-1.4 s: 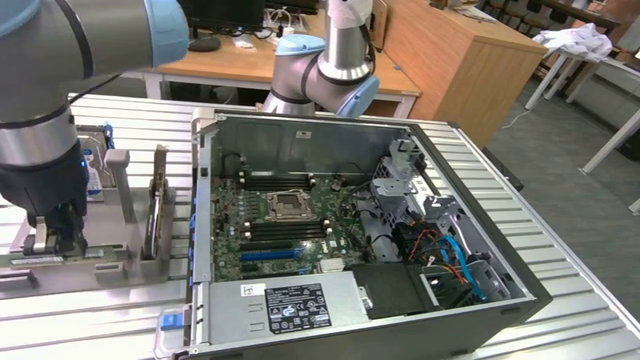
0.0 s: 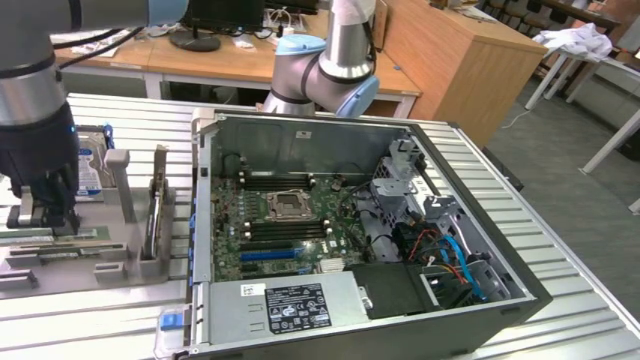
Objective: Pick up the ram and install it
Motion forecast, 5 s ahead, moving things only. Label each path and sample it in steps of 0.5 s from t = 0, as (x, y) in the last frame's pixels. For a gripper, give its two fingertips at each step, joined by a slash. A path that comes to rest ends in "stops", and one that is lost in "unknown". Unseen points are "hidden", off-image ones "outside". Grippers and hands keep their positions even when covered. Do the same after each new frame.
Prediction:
green RAM stick: (48, 237) (46, 231) (44, 224) (41, 217) (39, 210) (36, 202) (33, 194) (30, 187) (27, 180) (24, 173) (21, 167)
gripper: (68, 231)/(68, 232) (66, 224)/(66, 225) (64, 218)/(63, 220) (61, 212)/(61, 213) (58, 205)/(58, 206) (56, 197)/(55, 198) (53, 189)/(52, 190) (49, 180)/(49, 181) (46, 172)/(46, 174) (44, 166)/(43, 167) (42, 160)/(41, 161)

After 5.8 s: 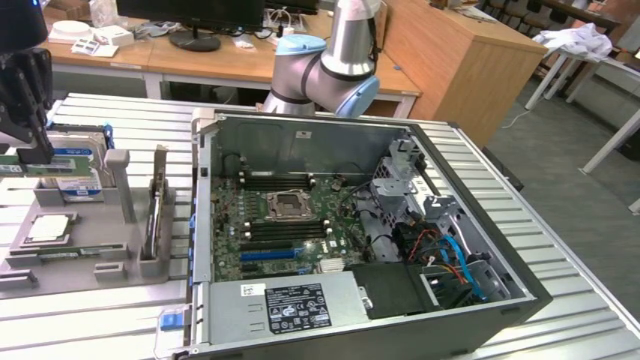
green RAM stick: (21, 166) (25, 166) (32, 166) (41, 166) (50, 167) (60, 167) (70, 167) (81, 167) (92, 167) (105, 167) (116, 167)
gripper: (41, 158)/(40, 159) (44, 158)/(44, 160) (53, 159)/(53, 160) (64, 159)/(63, 160) (75, 159)/(74, 160) (87, 159)/(86, 161) (98, 160)/(98, 161) (110, 160)/(109, 161) (121, 160)/(121, 161) (133, 161)/(133, 162) (145, 161)/(145, 162)

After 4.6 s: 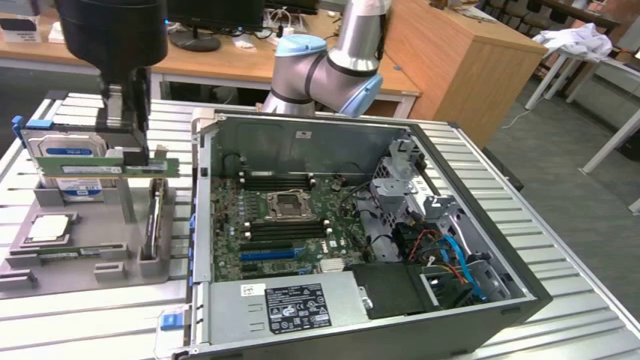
green RAM stick: (108, 167) (118, 167) (132, 168) (142, 168) (151, 168) (161, 168) (172, 168) (183, 168) (193, 168) (203, 168) (212, 168)
gripper: (136, 161)/(135, 162) (147, 161)/(147, 162) (159, 161)/(159, 162) (169, 161)/(169, 162) (178, 162)/(178, 163) (187, 162)/(187, 163) (198, 162)/(198, 163) (209, 162)/(209, 163) (219, 163)/(219, 164) (229, 163)/(229, 164) (238, 163)/(238, 164)

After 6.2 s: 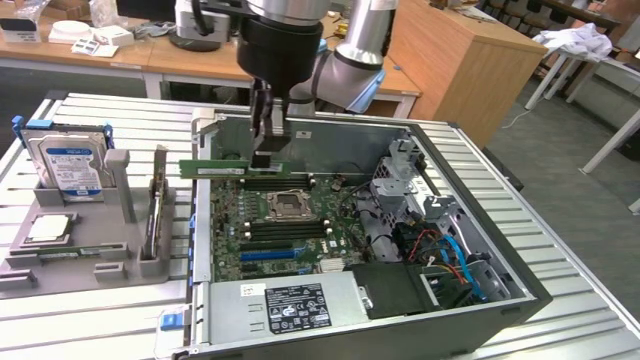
green RAM stick: (235, 169) (245, 169) (254, 169) (261, 170) (269, 170) (277, 170) (283, 171) (289, 171) (293, 171) (297, 171) (301, 171)
gripper: (259, 164)/(259, 165) (267, 164)/(268, 165) (276, 164)/(276, 165) (284, 164)/(284, 165) (291, 164)/(291, 165) (298, 165)/(299, 165) (305, 165)/(305, 166) (311, 165)/(312, 166) (318, 165)/(318, 166) (324, 165)/(325, 166) (324, 165)/(325, 166)

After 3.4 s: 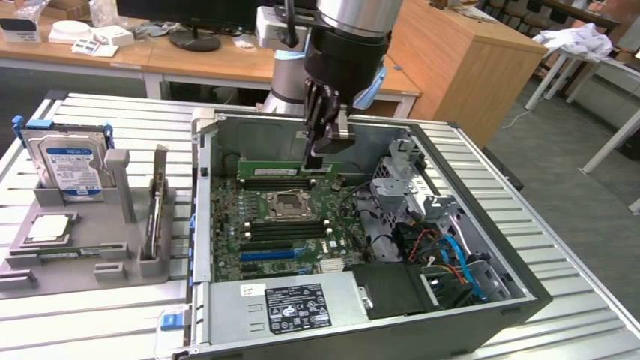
green RAM stick: (288, 171) (292, 171) (296, 171) (300, 171) (302, 169) (301, 167) (300, 164) (300, 161) (299, 159) stops
gripper: (310, 165)/(310, 166) (317, 165)/(317, 166) (324, 165)/(324, 166) (324, 165)/(325, 166) (324, 164)/(324, 165) (323, 162)/(323, 163) (322, 159)/(322, 160) (321, 156)/(321, 157) (319, 154)/(320, 155) stops

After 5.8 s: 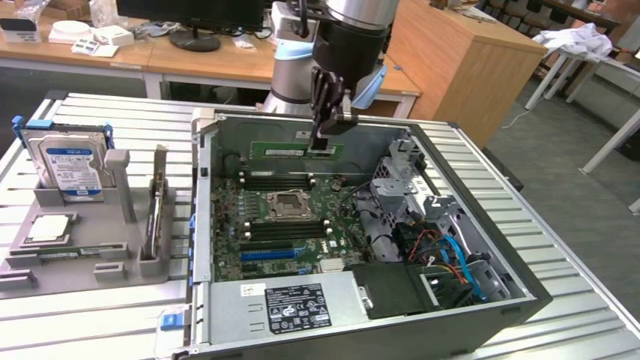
green RAM stick: (296, 151) (296, 151) (296, 152) (297, 154) (298, 155) (299, 157) (300, 159) (299, 163) (298, 167) (297, 171) (296, 174)
gripper: (316, 147)/(316, 147) (316, 146)/(316, 147) (316, 146)/(316, 147) (321, 146)/(321, 147) (321, 146)/(321, 147) (320, 150)/(320, 151) (319, 154)/(319, 155) (318, 158)/(318, 159) (317, 162)/(317, 163) (315, 166)/(316, 167) (314, 170)/(315, 170)

